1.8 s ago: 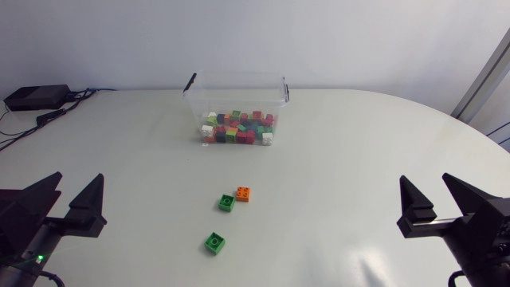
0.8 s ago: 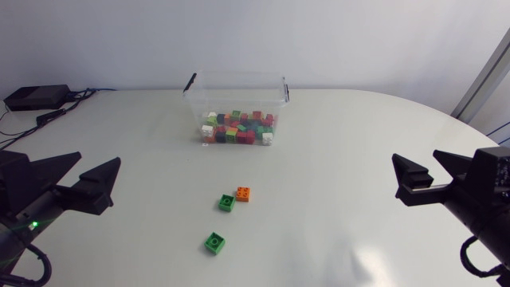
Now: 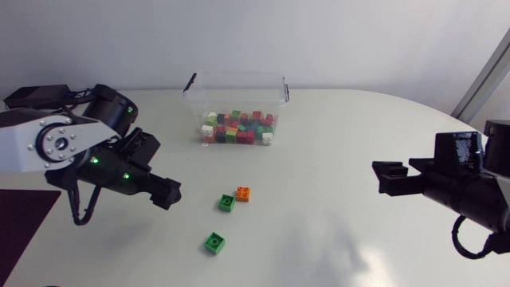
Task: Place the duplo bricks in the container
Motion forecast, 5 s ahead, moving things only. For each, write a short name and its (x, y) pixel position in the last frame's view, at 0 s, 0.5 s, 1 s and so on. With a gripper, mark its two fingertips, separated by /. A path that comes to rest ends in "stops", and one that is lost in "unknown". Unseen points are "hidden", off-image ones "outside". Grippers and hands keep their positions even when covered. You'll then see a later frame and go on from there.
green duplo brick: (214, 243) (214, 243) (214, 243) (214, 243) (212, 240) (205, 232) (193, 182) (193, 131) (198, 111) (202, 104) (205, 94)
robot's left gripper: (152, 190)/(181, 204) (175, 209)/(202, 227) (198, 226)/(222, 249) (201, 240)/(222, 261) (208, 239)/(221, 252) (200, 236)/(208, 246) (188, 178)/(196, 186) (188, 122)/(197, 127) (194, 111)/(202, 115) (198, 104)/(206, 107) (200, 97)/(208, 100)
robot's right gripper: (368, 168)/(406, 166) (342, 185)/(376, 177) (331, 198)/(362, 183) (329, 198)/(359, 184) (327, 198)/(357, 183) (303, 206)/(328, 184) (270, 218)/(285, 191) (254, 214)/(264, 187) (246, 211)/(250, 184) (242, 206)/(245, 183) (244, 202)/(246, 192)

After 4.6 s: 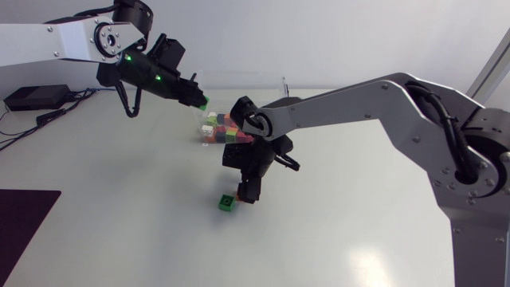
green duplo brick: (202, 103) (206, 92) (211, 88) (224, 111) (240, 128) stops
orange duplo brick: (242, 194) (247, 193) (253, 193) (262, 192) (269, 191) (268, 147) (266, 107) (256, 82) (245, 56) (243, 56) (240, 55)
robot's left gripper: (198, 103)/(206, 106) (201, 95)/(209, 98) (207, 85)/(215, 86) (216, 71)/(224, 73) (221, 69)/(237, 72) (214, 71)/(239, 78) (193, 88)/(221, 99) (184, 131)/(208, 149) (184, 164)/(204, 186) (188, 172)/(206, 196) (189, 174)/(207, 198)
robot's right gripper: (241, 204)/(245, 183) (244, 202)/(246, 193) (252, 201)/(253, 191) (261, 203)/(262, 192) (270, 203)/(271, 191) (272, 171)/(275, 160) (261, 113)/(267, 103) (250, 82)/(258, 74) (243, 65)/(251, 59) (241, 64)/(250, 59) (238, 62)/(247, 57)

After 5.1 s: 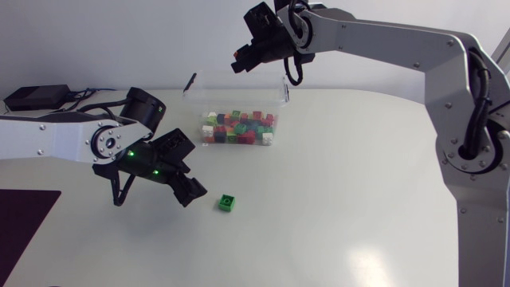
orange duplo brick: (239, 55) (246, 114) stops
green duplo brick: (226, 203) (226, 203) (226, 203) (226, 203) (226, 203) (227, 203) (224, 199) (231, 137) (231, 82) (223, 70) (226, 76)
robot's left gripper: (189, 174)/(207, 198) (191, 174)/(208, 198) (200, 178)/(209, 206) (216, 183)/(214, 214) (225, 191)/(219, 220) (229, 197)/(223, 219) (225, 199)/(222, 209) (231, 142)/(232, 151) (229, 80)/(236, 87) (220, 72)/(228, 77) (218, 71)/(226, 75)
robot's right gripper: (237, 63)/(245, 57) (229, 69)/(250, 56) (249, 68)/(275, 52) (273, 117)/(296, 95) (297, 175)/(316, 150) (308, 201)/(327, 174) (312, 215)/(330, 186) (312, 227)/(329, 197) (320, 224)/(339, 192) (344, 204)/(373, 172) (387, 183)/(430, 157)

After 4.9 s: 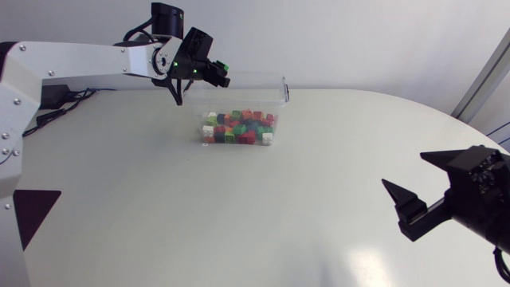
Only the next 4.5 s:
green duplo brick: (222, 68) (239, 106) (245, 121) stops
robot's left gripper: (219, 71)/(227, 76) (212, 67)/(232, 78) (197, 53)/(225, 66) (164, 44)/(197, 57) (129, 47)/(169, 63) (95, 62)/(141, 77) (71, 87)/(120, 99) (52, 126)/(101, 133) (55, 153)/(100, 158) (67, 177)/(108, 179)
robot's right gripper: (377, 186)/(417, 159) (421, 175)/(477, 155) (430, 176)/(490, 161) (422, 179)/(478, 167) (426, 176)/(483, 168) (409, 177)/(463, 170) (405, 178)/(457, 172) (404, 184)/(455, 179) (400, 182)/(448, 179) (399, 178)/(444, 177)

